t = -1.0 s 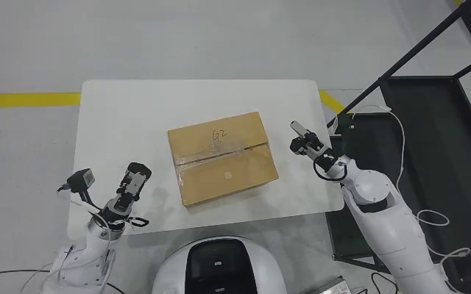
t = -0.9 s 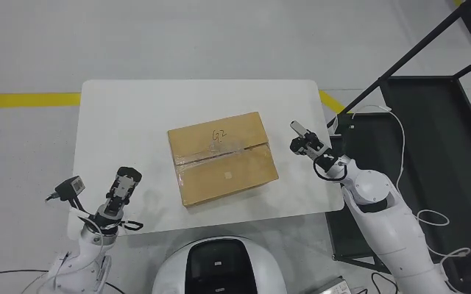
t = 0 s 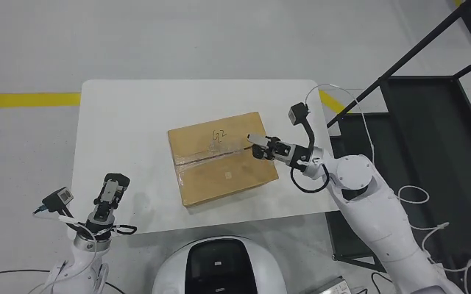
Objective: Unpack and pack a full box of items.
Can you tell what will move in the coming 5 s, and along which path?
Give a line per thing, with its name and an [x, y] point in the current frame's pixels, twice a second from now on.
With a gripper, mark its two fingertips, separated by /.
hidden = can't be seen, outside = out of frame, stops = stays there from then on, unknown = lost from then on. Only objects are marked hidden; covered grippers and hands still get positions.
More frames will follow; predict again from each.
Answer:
gray utility knife: [259, 140] [237, 144] [215, 147] [189, 152] [173, 155] [182, 157] [208, 149] [237, 141] [247, 137] [234, 139] [196, 149]
robot's right gripper: [250, 137]/[252, 146] [245, 137]/[249, 145] [195, 148]/[209, 150] [178, 157]/[195, 158] [159, 156]/[184, 158] [169, 159]/[195, 161] [197, 148]/[222, 154] [225, 138]/[250, 150] [248, 132]/[274, 145] [223, 134]/[244, 141] [181, 149]/[206, 153]

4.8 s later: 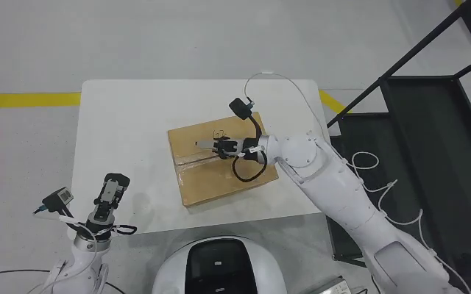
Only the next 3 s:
gray utility knife: [208, 146] [177, 155] [200, 148] [222, 141] [245, 133] [265, 123] [291, 118]
robot's right gripper: [196, 143]/[219, 148] [166, 156]/[192, 158] [179, 150]/[205, 155] [211, 139]/[235, 150] [235, 129]/[259, 144] [256, 117]/[274, 137] [283, 109]/[292, 128]

